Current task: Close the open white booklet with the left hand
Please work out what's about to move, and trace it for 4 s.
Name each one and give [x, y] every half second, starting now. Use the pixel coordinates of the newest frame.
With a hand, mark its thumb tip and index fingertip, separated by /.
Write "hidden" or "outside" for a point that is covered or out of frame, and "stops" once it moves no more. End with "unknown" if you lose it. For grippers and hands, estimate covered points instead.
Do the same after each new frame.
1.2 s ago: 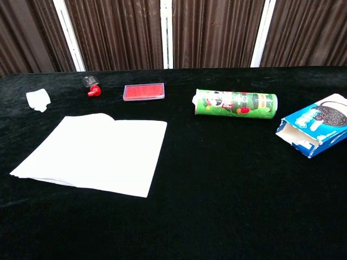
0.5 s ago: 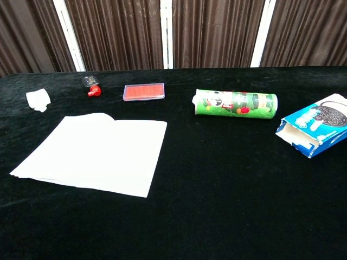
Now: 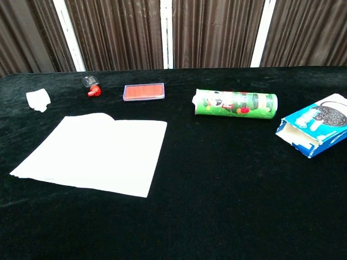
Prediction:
white booklet: [98, 153] [98, 153] [98, 153] [98, 153] [99, 148] [102, 141] [113, 139] [127, 150] [128, 154]
left robot hand: outside outside [17, 181]/[49, 123] [31, 181]/[61, 127] [37, 166]/[65, 120] [45, 150]/[72, 109] [66, 145]/[94, 95] [76, 150]/[102, 91] outside

